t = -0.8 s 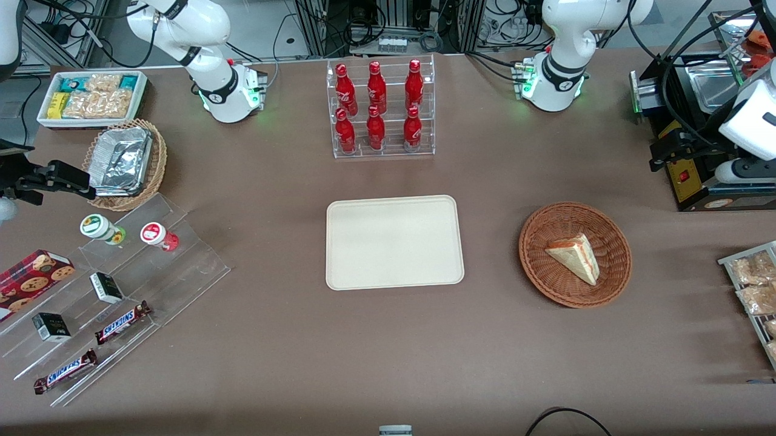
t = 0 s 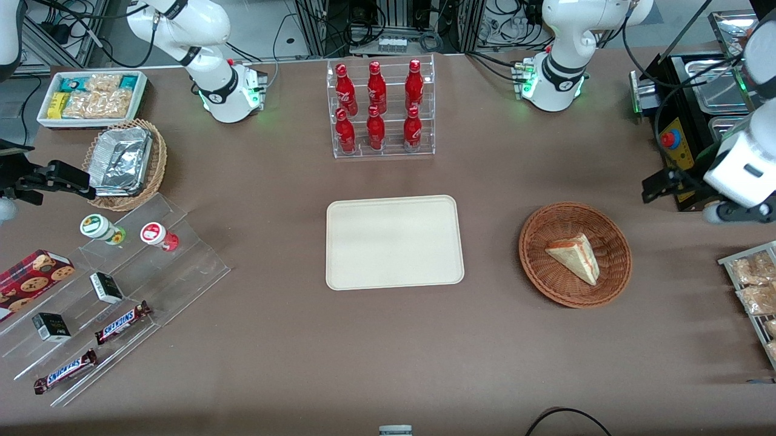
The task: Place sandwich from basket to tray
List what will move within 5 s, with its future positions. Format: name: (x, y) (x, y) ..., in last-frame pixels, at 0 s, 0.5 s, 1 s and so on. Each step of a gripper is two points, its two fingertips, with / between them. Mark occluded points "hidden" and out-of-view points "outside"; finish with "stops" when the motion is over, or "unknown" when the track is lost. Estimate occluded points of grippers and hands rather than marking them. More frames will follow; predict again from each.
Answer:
triangular sandwich: (576, 257) (576, 257) (576, 257) (576, 257) (576, 257) (576, 257) (580, 254) (573, 244) (512, 242) (440, 240) (405, 236)
gripper: (646, 198)/(694, 196) (614, 227)/(654, 218) (586, 238)/(617, 222) (577, 247)/(602, 228) (570, 258)/(593, 238) (565, 255)/(584, 239) (571, 249)/(578, 242) (576, 230)/(582, 226) (506, 219)/(512, 217) (430, 218)/(437, 218) (391, 217)/(397, 217)

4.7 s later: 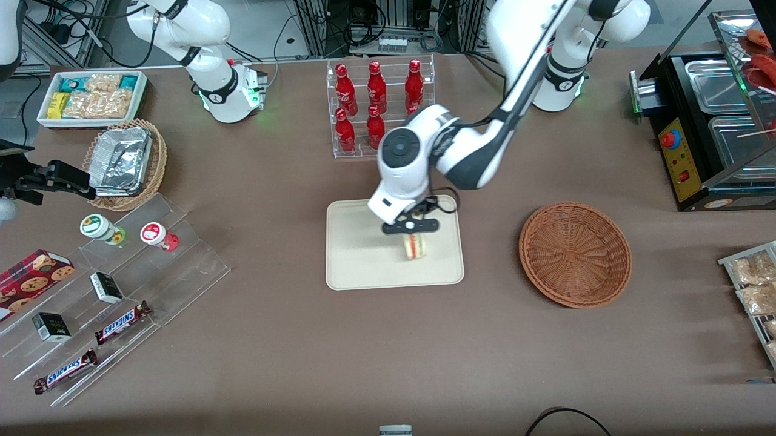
triangular sandwich: (413, 237) (400, 235) (387, 234) stops
gripper: (409, 217)/(415, 217) (387, 218)/(393, 218) (380, 220)/(391, 220) (374, 218)/(408, 216) (427, 195)/(469, 186) (524, 169)/(573, 159) (594, 164)/(647, 155) (637, 160)/(691, 154) (630, 157)/(682, 153) (634, 149)/(687, 146) (634, 141)/(686, 139)

